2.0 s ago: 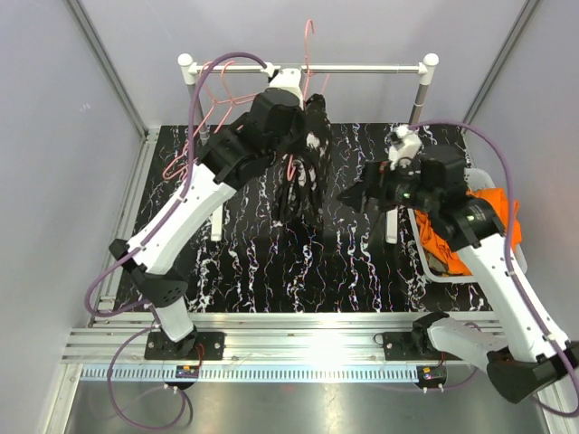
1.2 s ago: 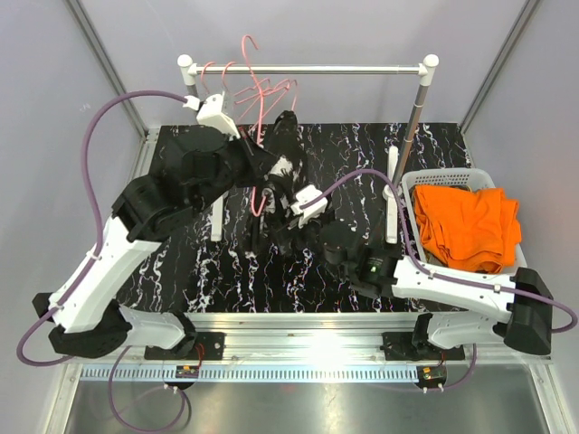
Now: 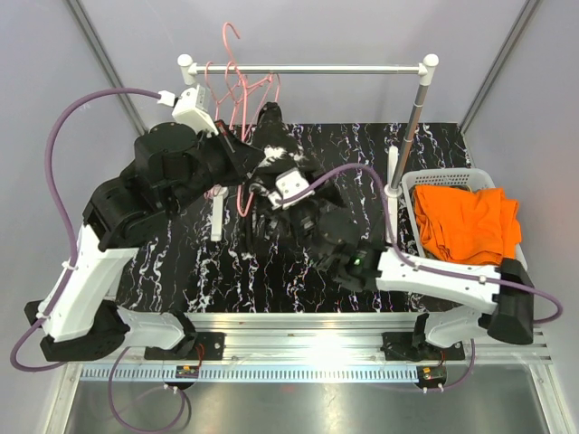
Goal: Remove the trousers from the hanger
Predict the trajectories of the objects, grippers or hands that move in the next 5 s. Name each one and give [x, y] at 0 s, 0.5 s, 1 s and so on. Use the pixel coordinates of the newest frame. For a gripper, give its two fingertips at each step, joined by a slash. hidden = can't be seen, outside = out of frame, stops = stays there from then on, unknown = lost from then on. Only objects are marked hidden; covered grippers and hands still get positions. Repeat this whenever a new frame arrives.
black and white patterned trousers: [280, 179] [281, 174] [285, 169] [308, 163] [334, 157] [360, 161] [398, 153] [455, 160] [486, 181] [502, 232] [478, 218]
pink wire hanger: [248, 122] [259, 122] [261, 125] [272, 144] [289, 158] [304, 170] [294, 184] [286, 201] [289, 210] [284, 222] [283, 225]
robot's left gripper: [259, 153]/[259, 153] [271, 153]/[271, 153] [265, 153]/[265, 153] [270, 179]/[270, 179] [292, 191]/[292, 191] [305, 204]/[305, 204] [281, 213]/[281, 213] [283, 227]/[283, 227] [279, 237]/[279, 237] [270, 250]/[270, 250] [270, 253]/[270, 253]
robot's right gripper: [271, 183]/[306, 164] [271, 171]/[301, 146] [281, 159]/[283, 157] [323, 117]/[325, 116] [370, 89]/[373, 88] [409, 113]/[412, 112] [462, 103]/[465, 103] [508, 102]/[512, 101] [543, 166]/[547, 165] [518, 196]/[520, 195] [471, 169]/[472, 168]

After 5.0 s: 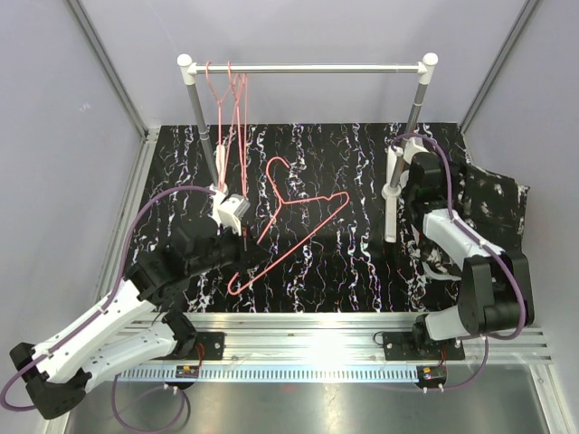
black and white patterned trousers: [476, 217] [463, 215] [459, 214] [456, 214] [454, 215] [454, 215] [456, 215] [456, 215] [456, 212] [454, 207] [454, 214]
pink wire hanger: [283, 225] [283, 225] [277, 221] [268, 213] [260, 205] [257, 204] [263, 209] [262, 207] stops
robot's left gripper: [270, 253]/[270, 253] [270, 253]/[270, 253] [268, 253]/[268, 253] [255, 237]/[255, 237] [248, 231]/[248, 231] [244, 231]/[244, 231] [251, 236]/[251, 236] [249, 234]/[249, 234] stops
robot's right gripper: [469, 168]/[470, 166] [441, 168]/[442, 167] [421, 178]/[442, 160] [408, 170]/[444, 162] [455, 164]/[487, 181] [435, 141]/[464, 152] [415, 164]/[441, 168] [423, 175]/[423, 175] [437, 156]/[437, 156] [462, 129]/[462, 129] [480, 157]/[480, 157]

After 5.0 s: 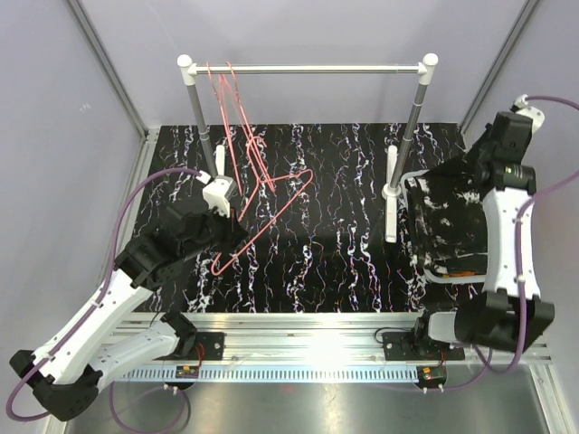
black and white patterned trousers: [454, 213] [455, 225] [455, 228] stops
pink wire hanger: [259, 204] [260, 203] [257, 200] [253, 195] [239, 175] [244, 153] [261, 135] [271, 114] [272, 126] stops
robot's left gripper: [247, 232]/[247, 232] [247, 232]/[247, 232] [244, 230]/[244, 230] [241, 227]/[241, 227] [230, 208]/[230, 208] [233, 189]/[233, 189] [256, 163]/[256, 163] [271, 134]/[271, 134] [239, 155]/[273, 155] [155, 193]/[194, 184] [130, 234]/[168, 221]
robot's right gripper: [480, 154]/[480, 154] [459, 217]/[459, 217] [464, 228]/[470, 243] [474, 208]/[491, 236] [444, 222]/[465, 243] [467, 191]/[496, 216] [428, 183]/[455, 202] [398, 187]/[424, 198] [395, 195]/[428, 200] [413, 210]/[452, 212] [424, 217]/[464, 218]

